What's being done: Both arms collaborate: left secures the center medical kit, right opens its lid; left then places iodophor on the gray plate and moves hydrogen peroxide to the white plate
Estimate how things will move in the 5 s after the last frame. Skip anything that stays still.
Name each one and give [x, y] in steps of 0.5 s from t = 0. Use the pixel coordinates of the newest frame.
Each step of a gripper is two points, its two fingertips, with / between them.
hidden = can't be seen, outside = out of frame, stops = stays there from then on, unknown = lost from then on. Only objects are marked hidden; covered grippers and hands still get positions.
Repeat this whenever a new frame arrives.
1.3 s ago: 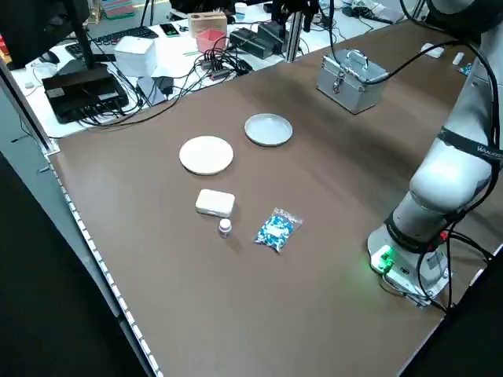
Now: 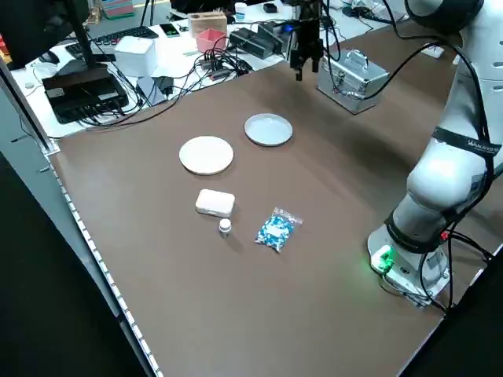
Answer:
left gripper: [299, 80]/[315, 72] [316, 83]/[319, 76] [327, 87]/[320, 79] [335, 91]/[319, 81] [341, 92]/[324, 84] [346, 93]/[330, 85] [344, 92]/[331, 86] [342, 91]/[332, 86] stops

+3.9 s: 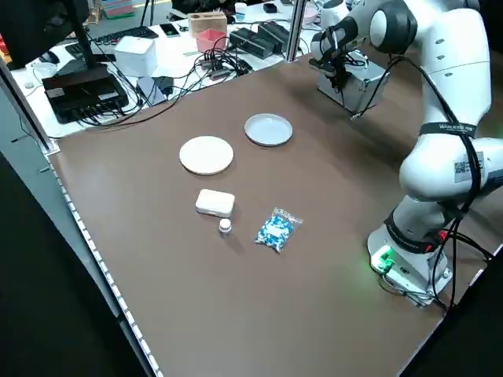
silver metal medical kit: [352, 81] [352, 81] [352, 81] [352, 81] [352, 81] [353, 80] [353, 78] [354, 76] [356, 74] [357, 72] [359, 71]
right gripper: outside outside [357, 55]/[364, 52] [357, 55]/[363, 53] [358, 56]/[362, 53] [359, 53]/[364, 50] [364, 48]/[368, 46] [369, 43]/[374, 41] [375, 40]/[379, 38] [380, 38]/[385, 36] outside

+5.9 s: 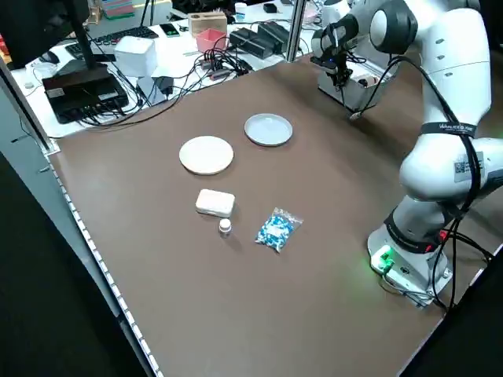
left gripper: [343, 87]/[335, 84] [344, 84]/[334, 80] [346, 81]/[334, 77] [352, 77]/[338, 72] [365, 71]/[351, 65] [379, 65]/[365, 59] [378, 68]/[364, 62] [376, 72]/[363, 65] [375, 75]/[362, 69] [378, 78]/[365, 71] [378, 79]/[366, 74]

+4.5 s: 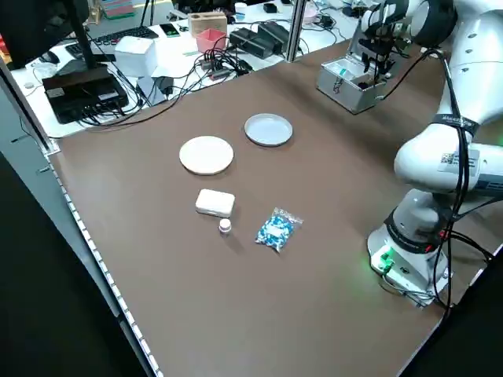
brown iodophor bottle with orange cap: [368, 83] [368, 83] [368, 83] [368, 83] [368, 83] [368, 83] [368, 83] [368, 83] [365, 76] [363, 69] [348, 58]
left gripper: [378, 78]/[365, 71] [378, 80]/[366, 74] [379, 81]/[367, 76] [379, 83]/[367, 77] [378, 84]/[368, 78] [378, 85]/[368, 79] [375, 85]/[367, 79] [373, 84]/[366, 79] [372, 78]/[365, 72] [371, 71]/[364, 65] [356, 60]/[349, 54]

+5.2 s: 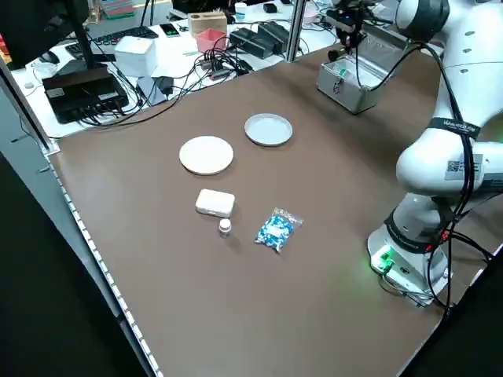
brown iodophor bottle with orange cap: [339, 53] [297, 50] [272, 51] [262, 55] [262, 62] [264, 75] [266, 87] [267, 100] [269, 115] [270, 124] [270, 124]
left gripper: [347, 54]/[340, 49] [305, 50]/[298, 45] [283, 52]/[274, 45] [273, 55]/[264, 48] [271, 62]/[263, 56] [272, 73]/[263, 68] [272, 85]/[264, 81] [272, 98]/[264, 94] [274, 113]/[265, 109] [275, 121]/[266, 116] [277, 115]/[268, 110]

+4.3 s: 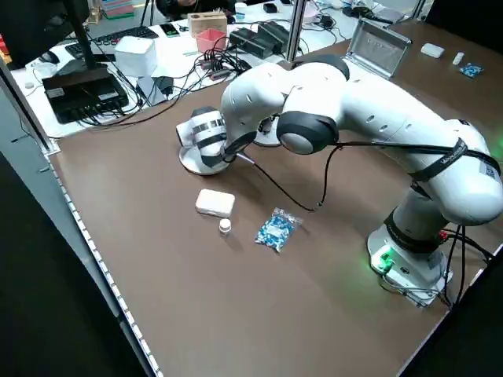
left gripper: [274, 123]/[266, 119] [276, 117]/[267, 112] [278, 111]/[269, 106] [284, 97]/[275, 91] [299, 66]/[292, 58] [316, 56]/[312, 48] [335, 54]/[337, 44] [350, 55]/[359, 43] [349, 60]/[358, 51] [348, 66]/[358, 60] [348, 71]/[357, 66]

